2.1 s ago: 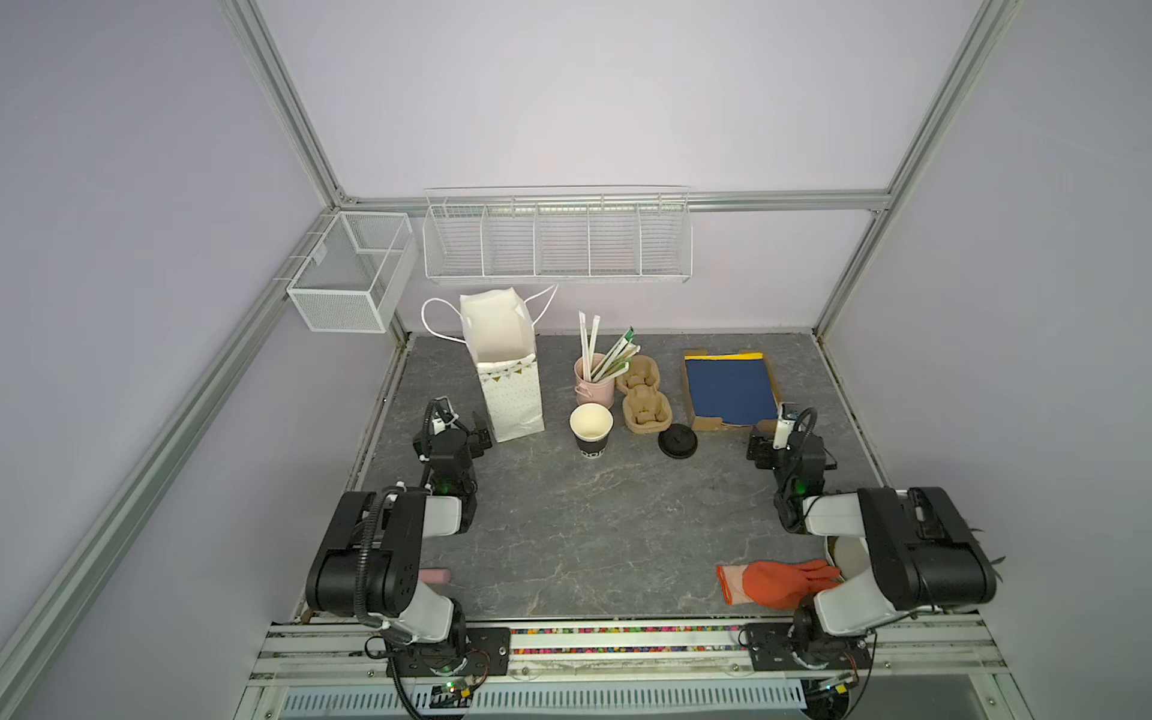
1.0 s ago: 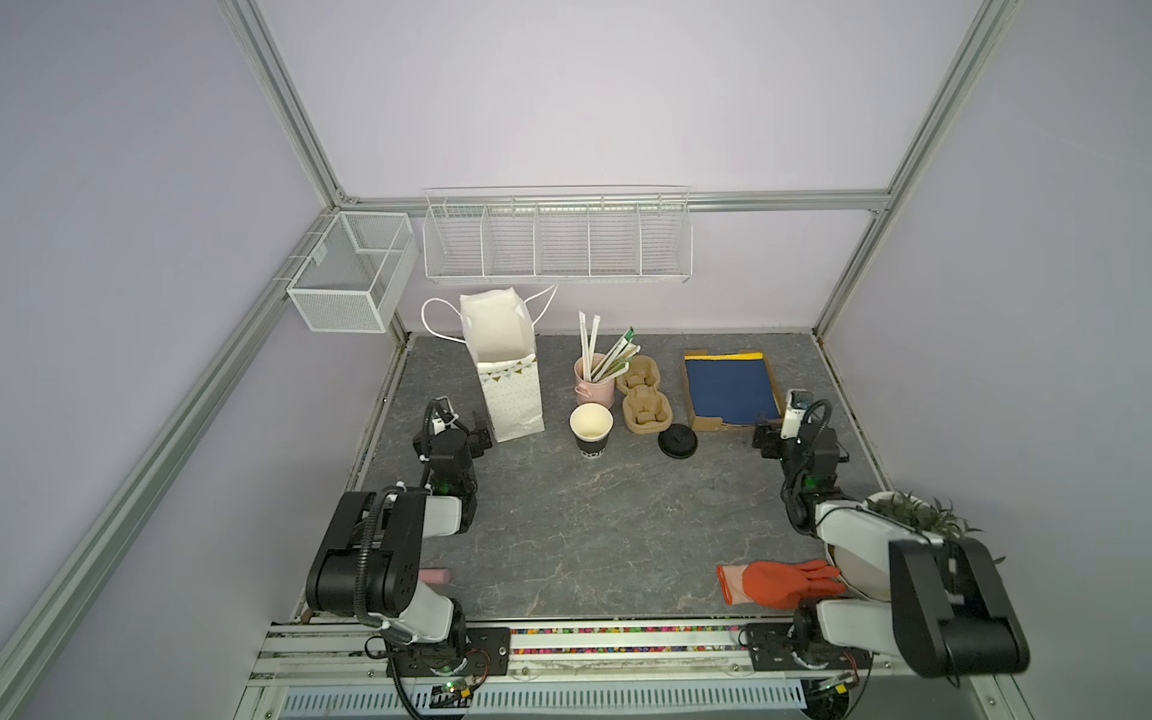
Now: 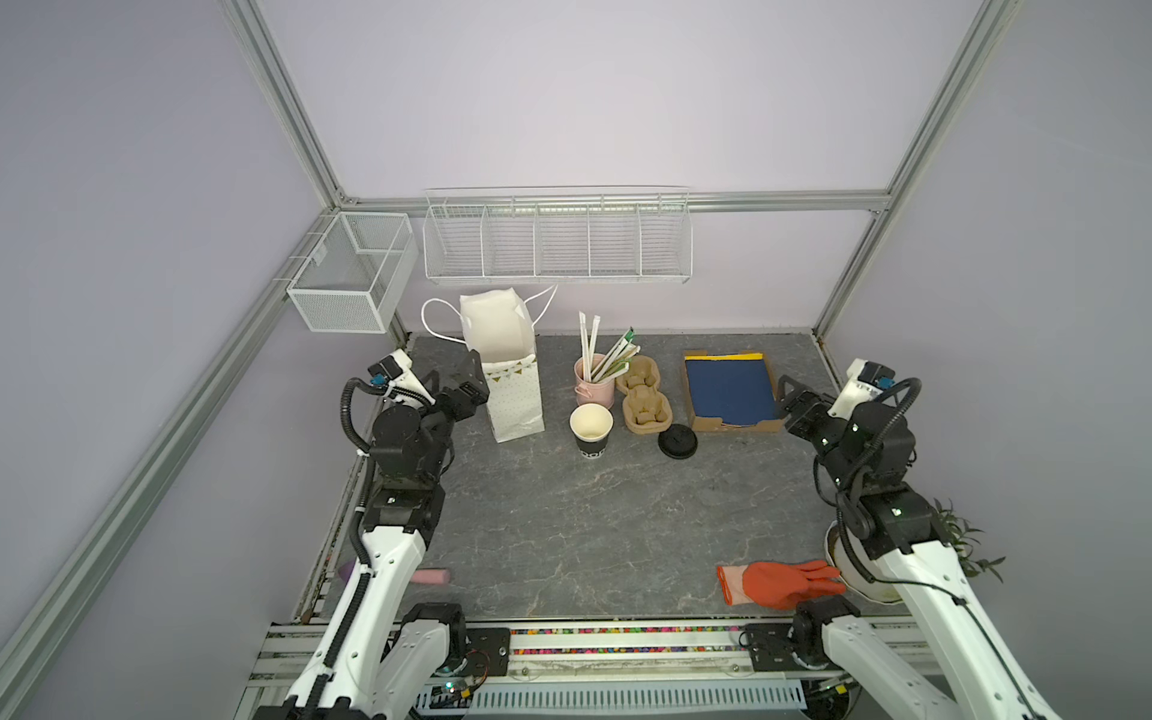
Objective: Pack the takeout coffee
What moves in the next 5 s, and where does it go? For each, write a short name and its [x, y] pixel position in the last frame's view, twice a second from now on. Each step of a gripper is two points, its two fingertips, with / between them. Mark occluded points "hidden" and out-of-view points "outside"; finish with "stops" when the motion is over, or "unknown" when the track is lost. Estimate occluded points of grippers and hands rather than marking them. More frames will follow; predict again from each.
paper coffee cup: [590, 430] [590, 430] [590, 430] [590, 430] [590, 431] [589, 433] [610, 461] [646, 508] stops
robot's left gripper: [437, 372]/[474, 354] [481, 406]/[517, 386] [519, 434]/[560, 420] [549, 418]/[577, 409] [562, 431]/[579, 426] [572, 430]/[574, 430] [593, 448]/[594, 448] [625, 496]/[626, 496] [615, 492]/[632, 493] [561, 423]/[614, 424] [486, 414]/[543, 418]
robot's right gripper: [781, 377]/[818, 395] [771, 388]/[808, 402] [742, 404]/[779, 413] [731, 414]/[767, 420] [731, 414]/[766, 419] [730, 416]/[764, 420] [716, 427]/[752, 433] [700, 440]/[738, 442] [695, 442]/[734, 442] [685, 445]/[727, 443] [671, 449]/[711, 443]

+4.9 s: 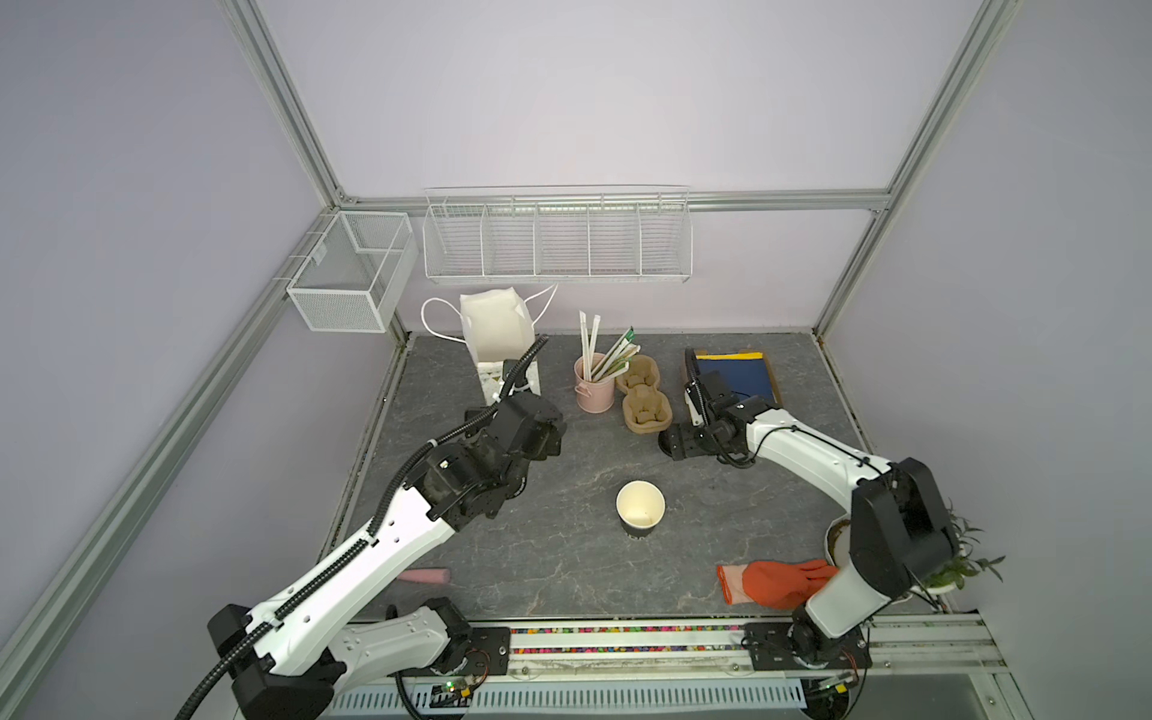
black cup lid: [677, 441] [677, 441] [677, 441] [680, 443] [683, 446] [686, 448] [663, 471] [644, 493] [642, 497] stops
robot's right gripper: [672, 447]/[713, 442] [663, 444]/[702, 438] [662, 441]/[697, 435] [663, 442]/[693, 437] [667, 447]/[696, 443] [674, 450]/[704, 444] [654, 478]/[685, 463] [635, 503]/[664, 483] [630, 510]/[659, 489] stops

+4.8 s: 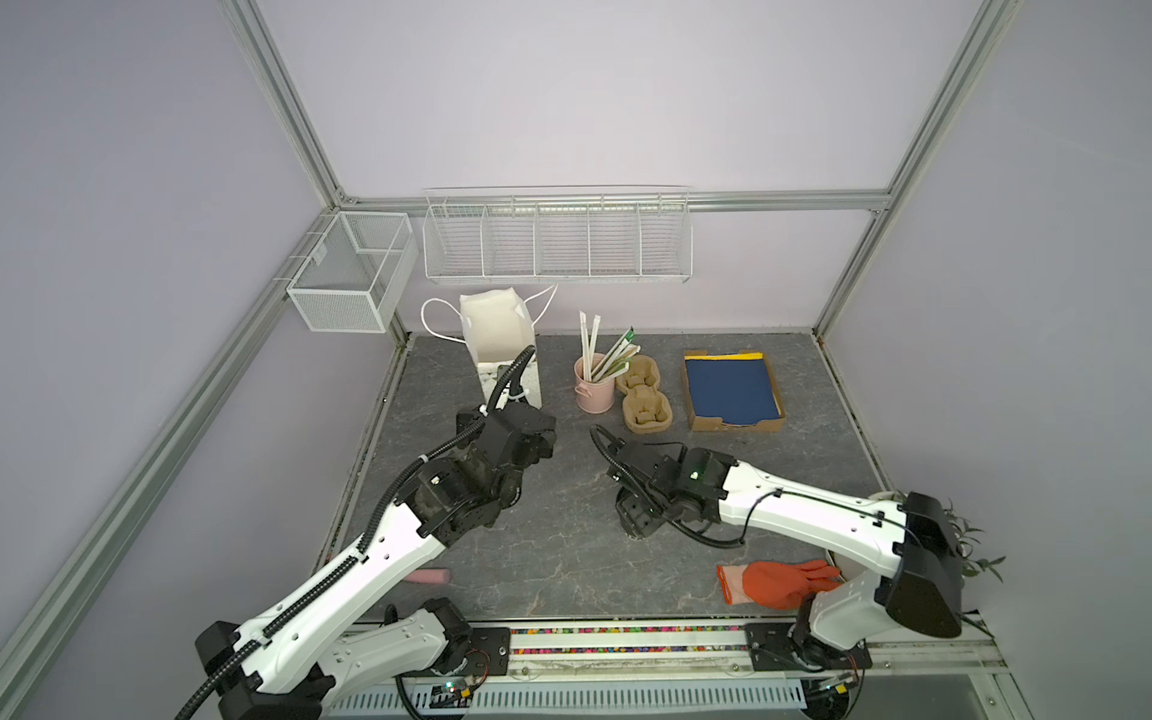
robot's left gripper: [481, 407]/[539, 412] [482, 408]/[540, 412] [485, 408]/[542, 413] [494, 414]/[550, 421] [551, 475]/[598, 475] [578, 490]/[619, 485] [582, 498]/[619, 492] [594, 496]/[619, 492] [589, 497]/[616, 493] stops

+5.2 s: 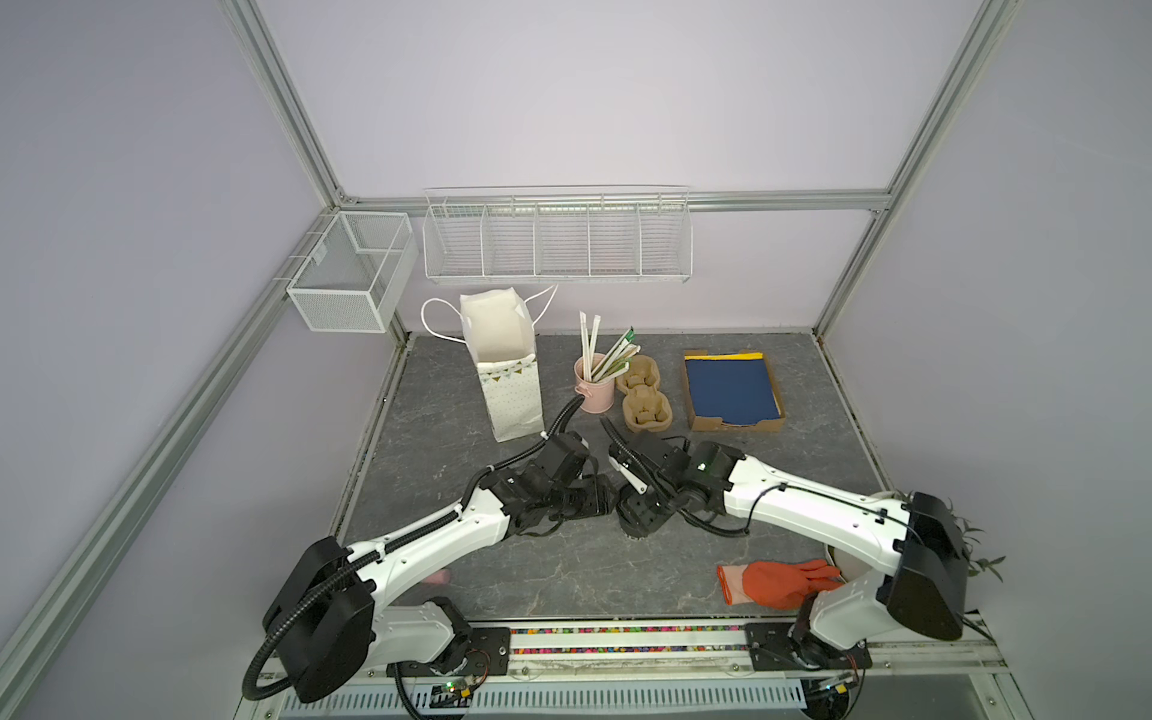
robot's right gripper: [629, 521]/[653, 498] [628, 522]/[653, 499] [628, 521]/[652, 499] [627, 521]/[652, 499] [619, 514]/[644, 494] [619, 512]/[645, 491] [621, 515]/[647, 491] [622, 517]/[649, 491] [621, 503]/[651, 478] [651, 508]/[685, 497] [655, 508]/[688, 506]

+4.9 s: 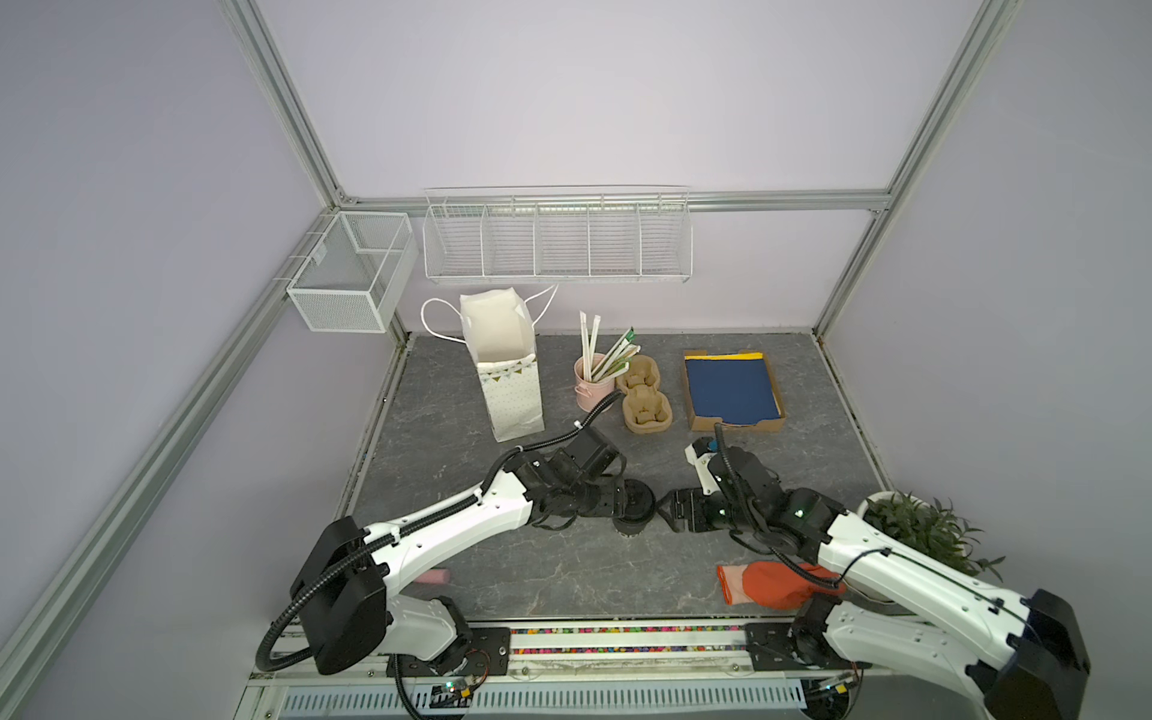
robot's left gripper: [589, 502]/[624, 501] [594, 502]/[628, 500] [596, 502]/[629, 500] [596, 503]/[630, 499] [596, 500]/[632, 498] [591, 496]/[631, 494] [572, 447]/[615, 442] [535, 478]/[579, 472] [526, 478]/[570, 472] stops
robot's right gripper: [656, 507]/[690, 504] [655, 504]/[688, 507] [656, 505]/[687, 511] [656, 499]/[685, 508] [653, 482]/[687, 485] [649, 489]/[683, 487] [644, 484]/[679, 478] [624, 496]/[657, 475] stops

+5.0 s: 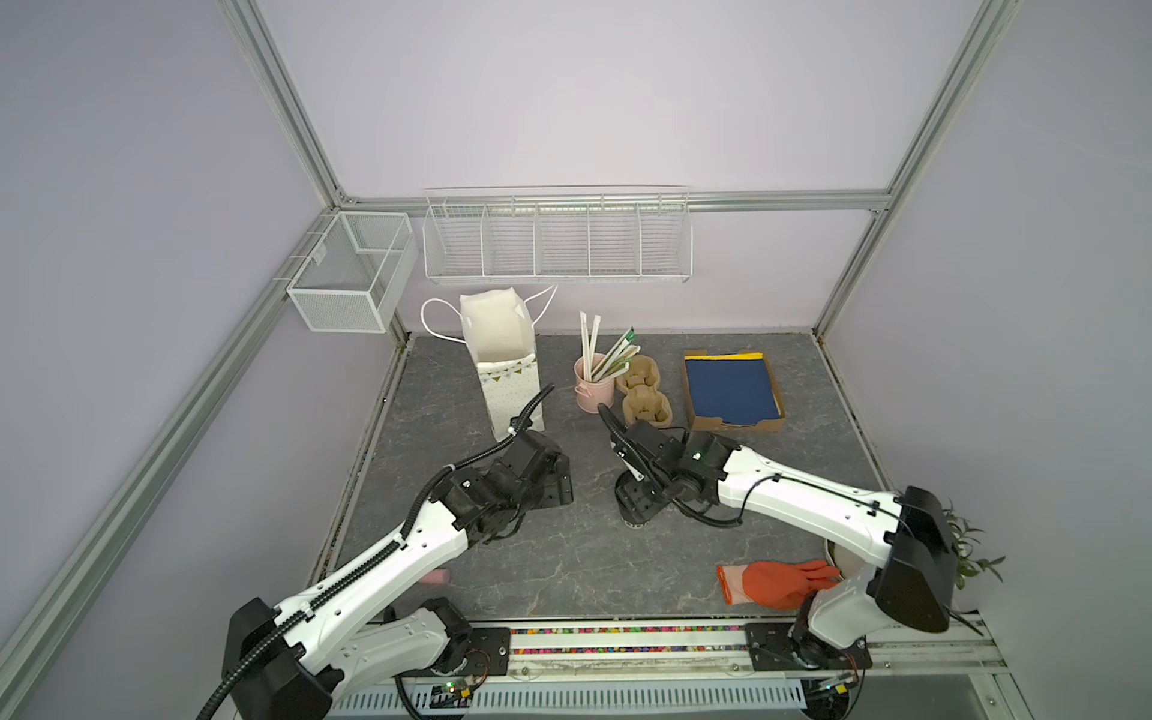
paper coffee cup: [637, 497] [697, 478] [757, 458] [770, 450] [767, 452] [767, 452] [767, 452] [767, 452] hidden hidden hidden
black cup lid: [637, 490] [699, 470] [761, 450] [776, 441] [772, 443] [772, 443] [772, 443] [772, 443] hidden hidden hidden
robot's left gripper: [523, 483]/[567, 478] [525, 482]/[569, 476] [536, 476]/[580, 472] [540, 472]/[583, 468] [539, 471]/[582, 467] [534, 462]/[578, 457] [477, 409]/[519, 390] [435, 427]/[480, 407] [425, 427]/[471, 407] stops
robot's right gripper: [627, 502]/[655, 481] [661, 479]/[692, 464] [749, 448]/[785, 448] [762, 438]/[797, 444] [757, 438]/[793, 445] [756, 428]/[801, 438] [716, 409]/[761, 410] [656, 402]/[688, 398] [633, 395]/[657, 391] stops

